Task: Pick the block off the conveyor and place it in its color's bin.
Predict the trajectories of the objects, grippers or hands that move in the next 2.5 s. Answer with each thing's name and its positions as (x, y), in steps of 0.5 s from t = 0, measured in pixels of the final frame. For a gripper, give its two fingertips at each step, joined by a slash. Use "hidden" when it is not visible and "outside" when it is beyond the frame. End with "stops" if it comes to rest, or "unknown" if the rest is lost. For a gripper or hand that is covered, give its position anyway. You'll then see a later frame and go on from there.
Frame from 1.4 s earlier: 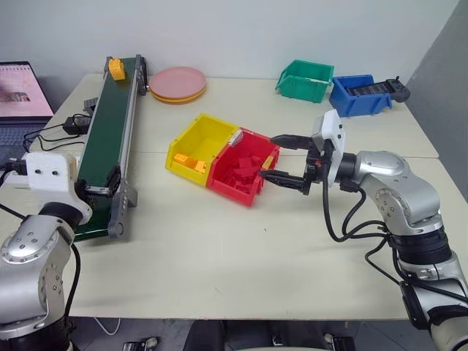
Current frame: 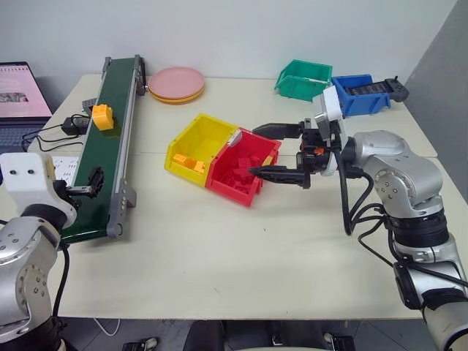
yellow-orange toy block: (102, 117) (97, 141) (90, 166) (104, 173) (145, 153) (186, 133)
left gripper: (99, 168)/(48, 167) (104, 171)/(57, 170) (106, 175)/(65, 174) (120, 172)/(91, 171) (160, 154)/(133, 150) (199, 135)/(175, 129)
right gripper: (252, 131)/(248, 170) (253, 137)/(251, 178) (254, 143)/(254, 185) (260, 145)/(259, 187) (274, 146)/(269, 186) (288, 147)/(278, 186)

